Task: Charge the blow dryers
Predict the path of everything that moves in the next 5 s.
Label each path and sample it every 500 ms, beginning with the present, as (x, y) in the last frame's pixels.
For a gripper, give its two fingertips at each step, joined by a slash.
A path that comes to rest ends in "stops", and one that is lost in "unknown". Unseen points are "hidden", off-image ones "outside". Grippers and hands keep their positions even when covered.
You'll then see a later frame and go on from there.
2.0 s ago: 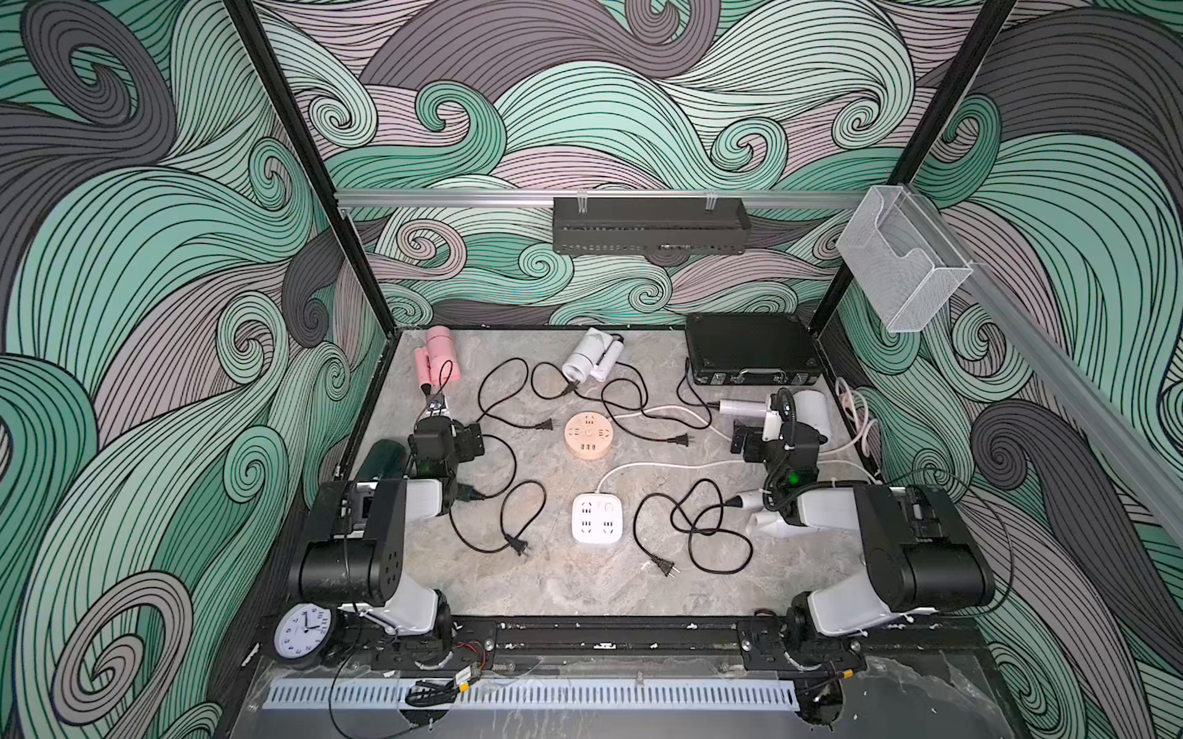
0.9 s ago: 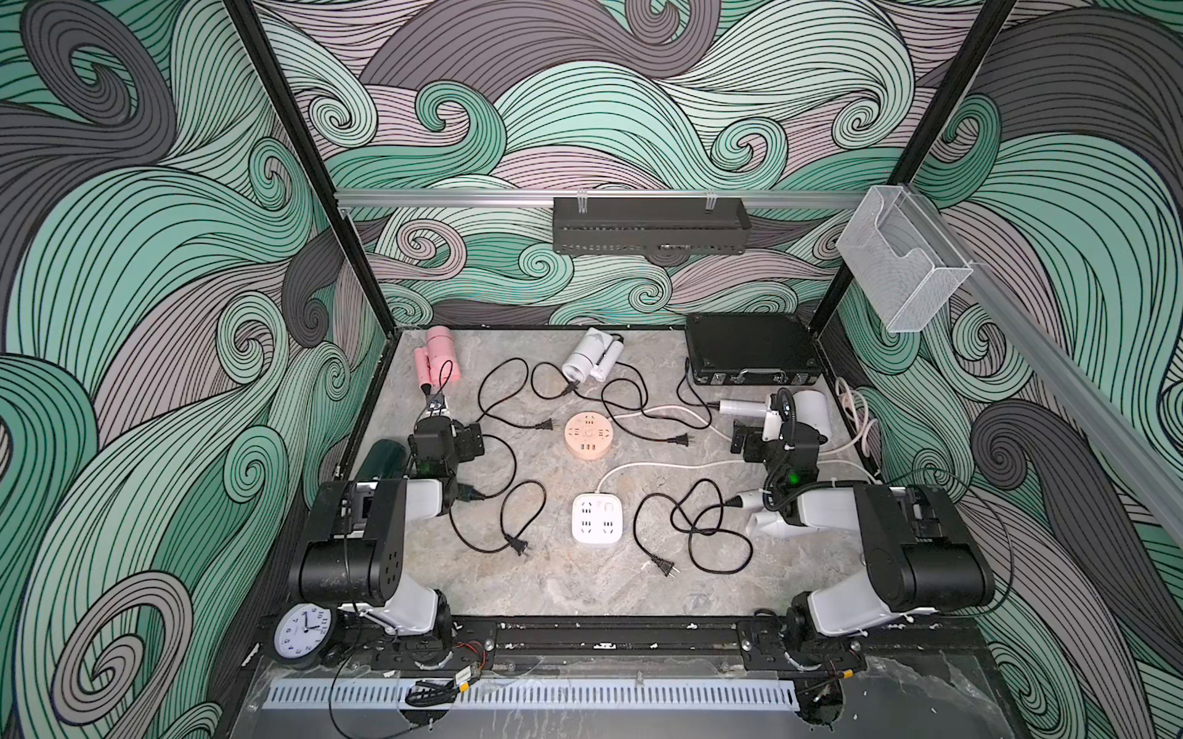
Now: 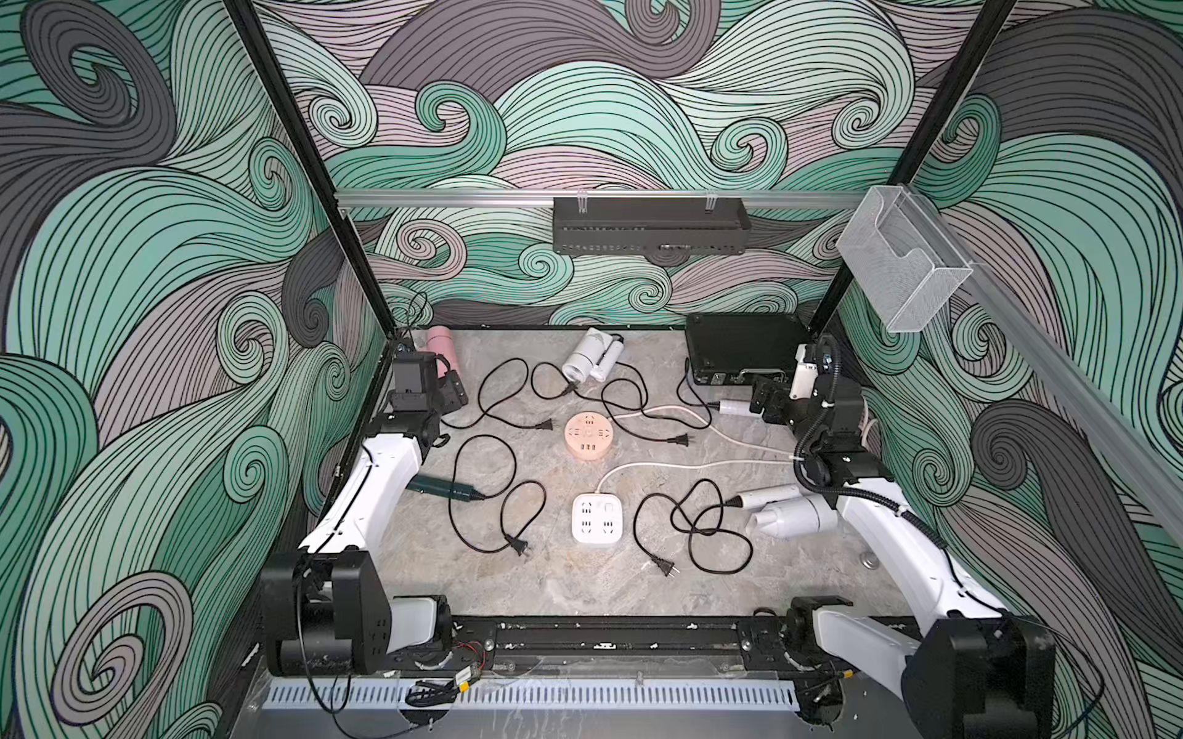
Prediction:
robot's left gripper: (415, 396)/(452, 382) (508, 403)/(535, 394) (551, 385)/(569, 385) (552, 391)/(570, 394) (556, 385)/(572, 390) (563, 390)/(574, 394) (565, 393)/(568, 394) (567, 389)/(569, 390) (575, 394)/(576, 395) stops
robot's right gripper: (755, 378)/(799, 383) (689, 381)/(722, 378) (666, 385)/(689, 382) (665, 385)/(687, 382) (666, 387)/(685, 384) (667, 389)/(683, 386) (664, 392)/(680, 389) (657, 387)/(672, 384) (620, 365)/(639, 371) (582, 371)/(598, 379) (584, 379)/(597, 386)

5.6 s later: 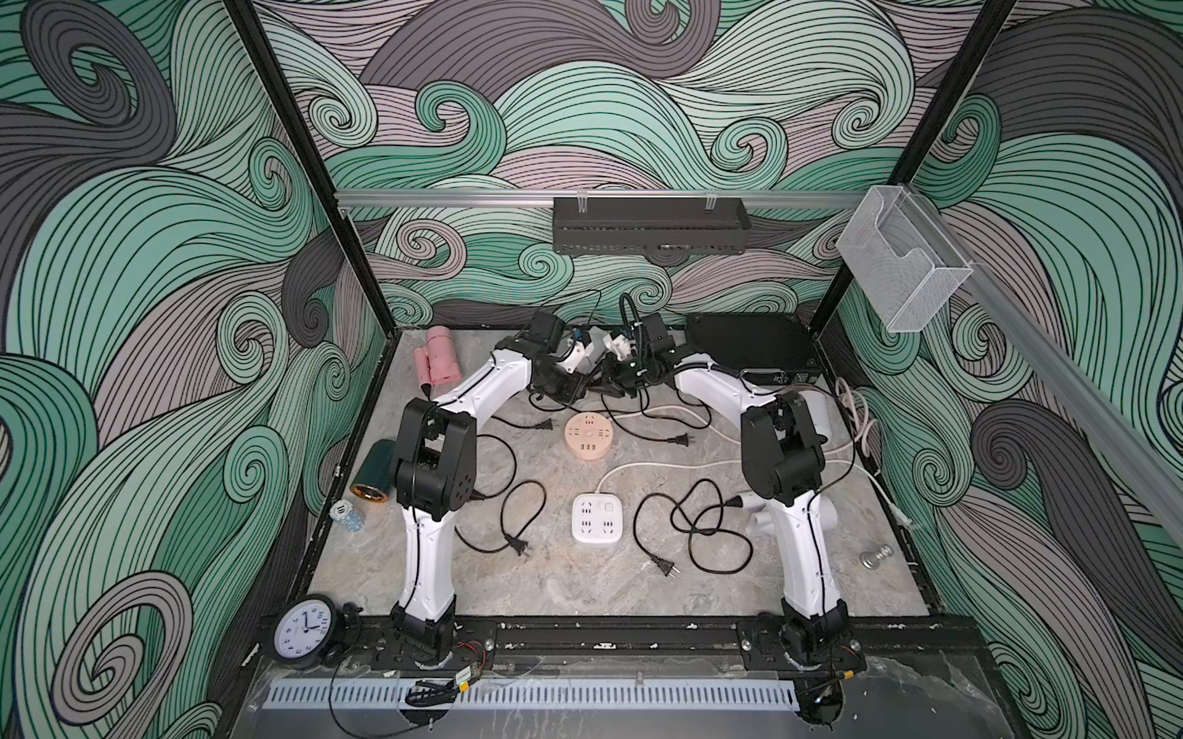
black plug of white hair dryer: (588, 386) (590, 386) (590, 379) (592, 353) (593, 344) (591, 346) (590, 351) (591, 357) stops
robot's left gripper: (582, 394)/(584, 395) (579, 395)/(581, 396) (560, 380)/(581, 385) (558, 382)/(570, 370) (581, 356)/(586, 340) (582, 348)/(584, 341) (584, 347)/(584, 346) (588, 347)/(589, 347) (589, 354)/(589, 354) stops
robot's right gripper: (582, 383)/(588, 387) (580, 384)/(584, 386) (582, 382)/(585, 385) (589, 352)/(591, 354) (590, 342)/(592, 343) (591, 349)/(593, 350) (588, 358)/(595, 361) (608, 343)/(616, 344) (593, 373)/(595, 377) stops

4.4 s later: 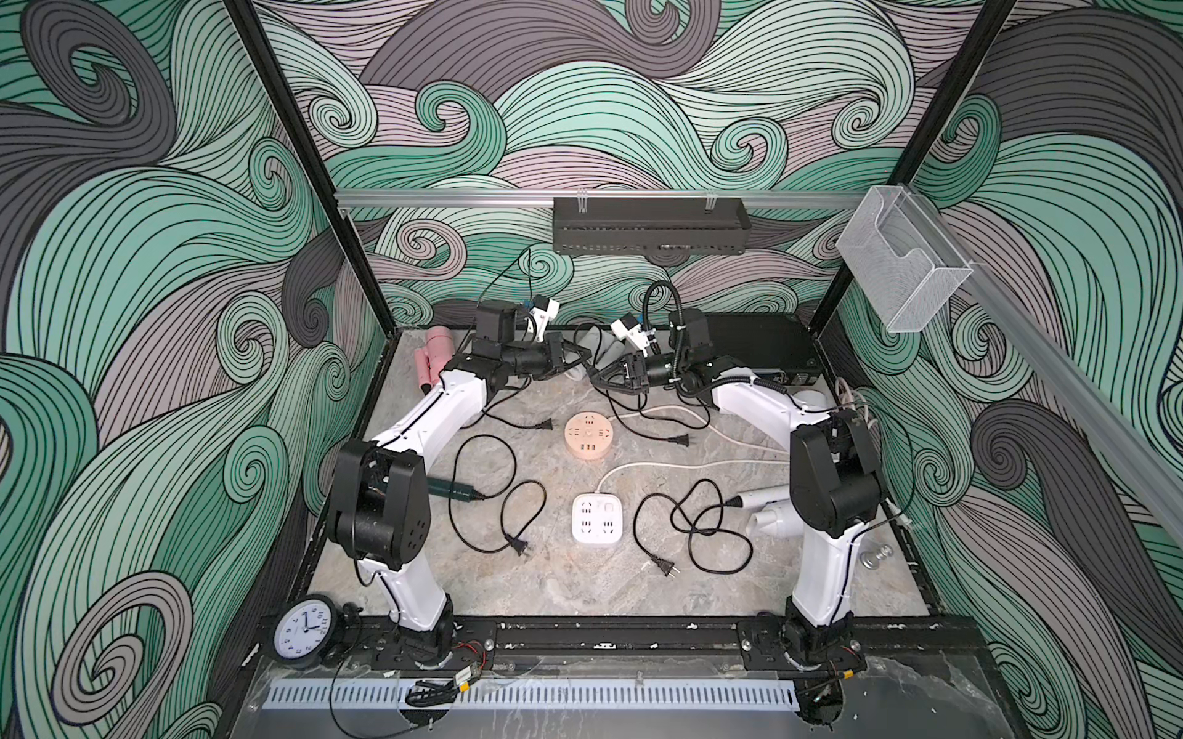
black plug of white hair dryer: (590, 364) (591, 364) (591, 366) (593, 373) (595, 382) (597, 389) (597, 392) (592, 383) (580, 401) (580, 416) (575, 420)
robot's left gripper: (590, 355)/(590, 355) (593, 359)/(594, 358) (593, 361)/(595, 361) (590, 369)/(602, 360) (594, 385)/(602, 376) (600, 394)/(605, 387) (602, 392)/(604, 390) (593, 380)/(596, 378) (579, 394)/(582, 394) (582, 408)/(586, 408) (585, 406)/(588, 406)
robot's right gripper: (592, 379)/(594, 382) (591, 375)/(593, 378) (592, 379)/(594, 381) (595, 380)/(599, 379) (598, 387)/(603, 384) (597, 394)/(601, 391) (596, 396)/(605, 390) (631, 370)/(641, 367) (633, 391)/(644, 389) (634, 394)/(643, 393) (634, 400)/(643, 399)

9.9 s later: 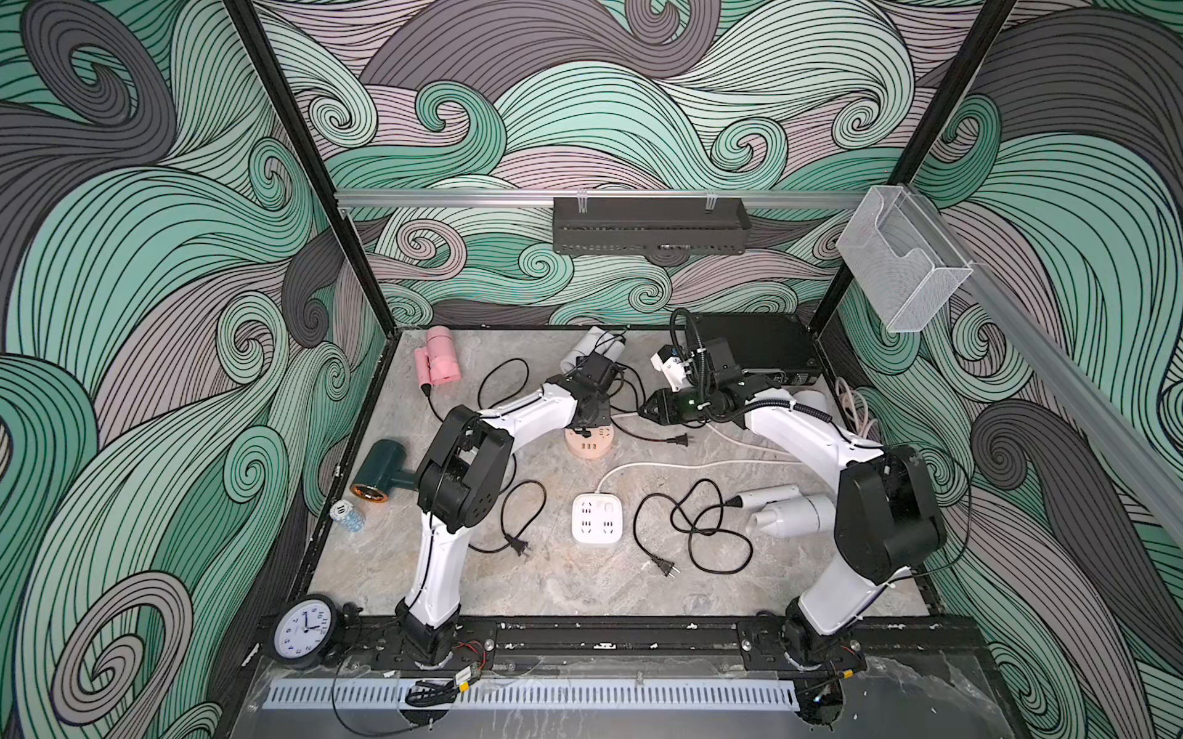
robot's left gripper: (586, 419)/(589, 419) (574, 434)/(589, 434) (580, 426)/(591, 427) (579, 433)/(593, 435) (558, 442)/(575, 441) (516, 420)/(530, 413) (500, 428)/(514, 420) (498, 442)/(512, 434) (496, 455)/(510, 446) stops
robot's right gripper: (640, 412)/(647, 411) (642, 410)/(650, 409) (640, 411)/(648, 410) (634, 409)/(644, 407) (619, 390)/(630, 386) (569, 384)/(586, 375) (543, 410)/(561, 400) (536, 421)/(555, 408) (534, 432)/(549, 418) stops

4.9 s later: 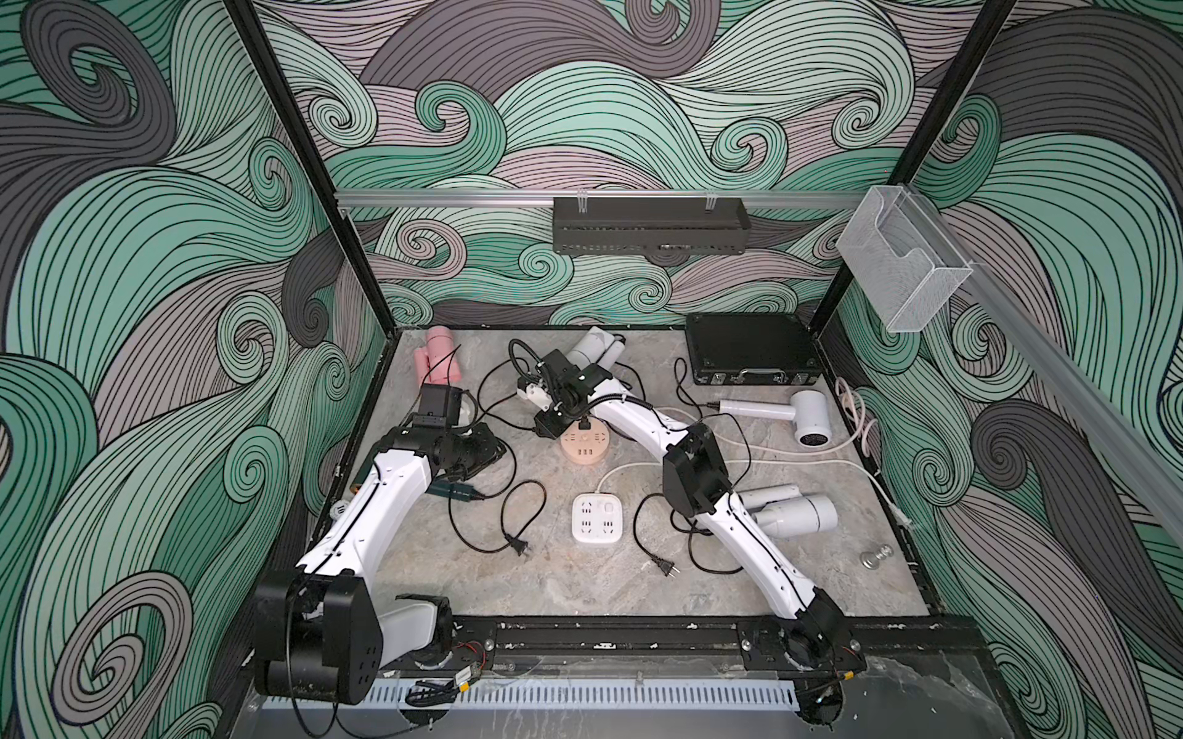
robot's left gripper: (489, 460)/(504, 450) (494, 457)/(507, 446) (506, 433)/(518, 418) (519, 429)/(526, 416) (523, 425)/(525, 420) (525, 422)/(526, 420) (525, 422)/(525, 421) (526, 422)/(526, 421) (527, 423)/(527, 423) (528, 424)/(529, 423) (532, 431)/(539, 422)

